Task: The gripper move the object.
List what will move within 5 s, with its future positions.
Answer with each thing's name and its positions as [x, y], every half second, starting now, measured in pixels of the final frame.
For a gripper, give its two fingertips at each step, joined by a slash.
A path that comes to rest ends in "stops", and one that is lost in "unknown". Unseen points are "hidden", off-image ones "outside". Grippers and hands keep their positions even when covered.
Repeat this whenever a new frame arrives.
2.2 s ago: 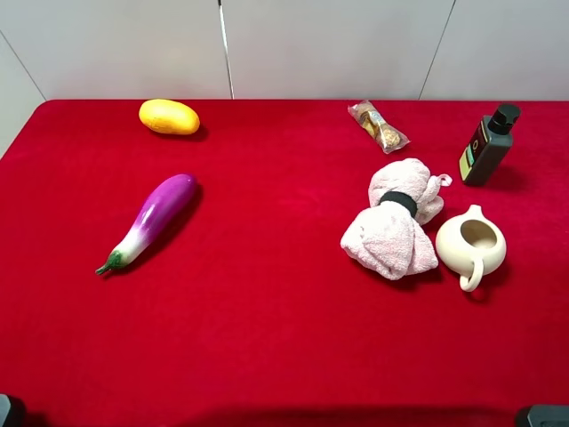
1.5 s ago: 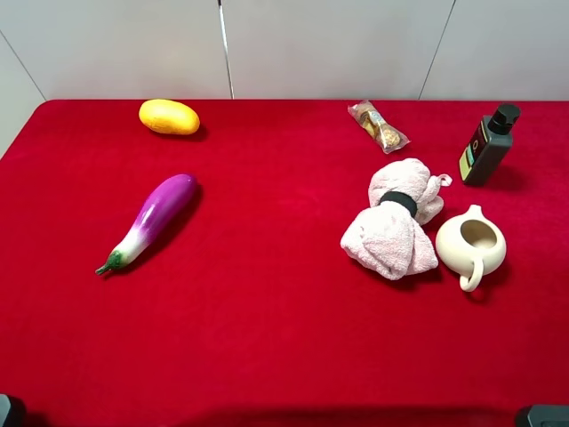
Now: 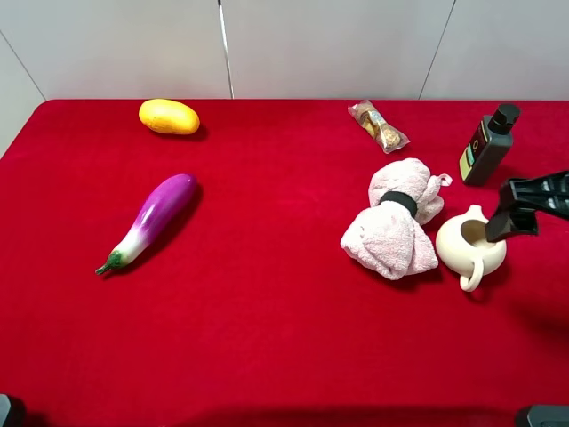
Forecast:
cream ceramic teapot: [471, 246] [471, 246] [471, 246] [471, 246] [472, 246] [476, 245] [480, 244] [490, 237] [501, 231] [514, 233] [528, 240]
black robot gripper: [489, 240]/[567, 246] [466, 238]/[545, 239] [484, 222]/[563, 227] [480, 238]/[551, 242] [479, 249]/[538, 254] [486, 249]/[521, 253] [493, 249]/[503, 252] [506, 242]/[516, 245] [518, 236]/[529, 238] [536, 237]/[547, 240] [554, 243]/[565, 246]

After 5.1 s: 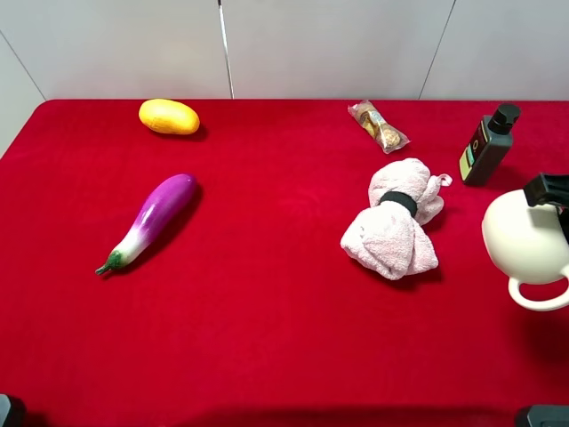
cream ceramic teapot: [531, 242] [512, 213] [487, 184] [389, 153] [311, 139] [276, 150] [251, 170] [235, 175] [228, 186] [227, 196] [224, 203]
black robot gripper: [558, 244]/[567, 247] [542, 219]/[553, 222] [518, 192]/[530, 196] [417, 154]/[428, 157] [337, 138]/[347, 141] [300, 148]/[309, 151] [273, 168]/[282, 171] [256, 174]/[265, 177] [247, 185]/[256, 188] [243, 193]/[260, 195] [232, 198]/[267, 197]

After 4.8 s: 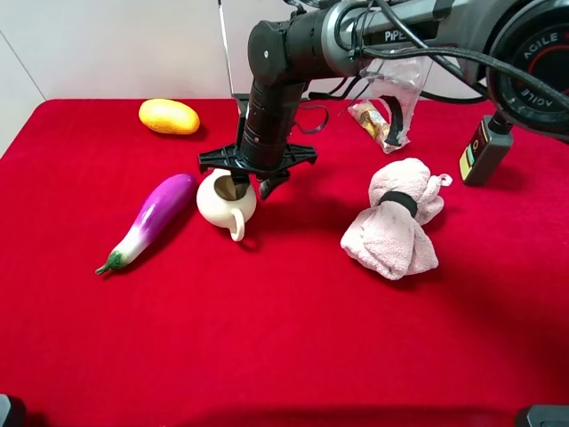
black robot gripper: [240, 197]/[263, 198] [222, 198]/[273, 193] [217, 183]/[275, 175] [214, 174]/[279, 160] [217, 166]/[289, 147] [241, 167]/[317, 140] [265, 167]/[345, 133] [284, 167]/[367, 127] outside outside outside

